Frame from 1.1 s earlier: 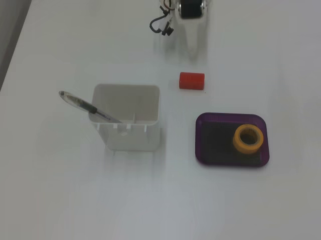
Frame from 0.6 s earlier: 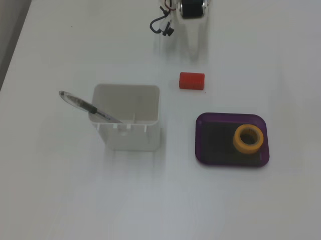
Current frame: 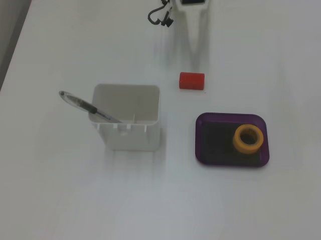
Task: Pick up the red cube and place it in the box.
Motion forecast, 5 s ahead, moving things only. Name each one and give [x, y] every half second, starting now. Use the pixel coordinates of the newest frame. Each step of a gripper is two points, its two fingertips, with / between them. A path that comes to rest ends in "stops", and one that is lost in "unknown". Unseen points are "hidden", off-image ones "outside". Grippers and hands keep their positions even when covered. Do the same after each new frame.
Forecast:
red cube: [192, 81] [192, 81] [192, 81] [192, 82] [199, 91] [208, 103] [217, 115] [219, 118] [219, 121] [217, 128] [217, 129]
white robot gripper: [194, 48]/[194, 51] [191, 72]/[192, 67] [190, 92]/[192, 80] [193, 92]/[194, 81] [201, 102]/[201, 91] [211, 114]/[210, 103] [220, 127]/[219, 115] [222, 130]/[221, 119] [223, 132]/[221, 120] [222, 131]/[220, 117] [219, 122]/[217, 111]

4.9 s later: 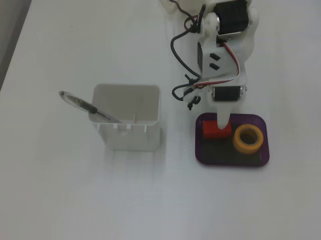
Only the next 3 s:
white robot gripper: [222, 129]/[220, 116] [206, 96]/[205, 92] [191, 64]/[191, 68] [180, 53]/[180, 54] [180, 60]/[180, 56] [181, 55]/[181, 53] [181, 55]/[181, 53]

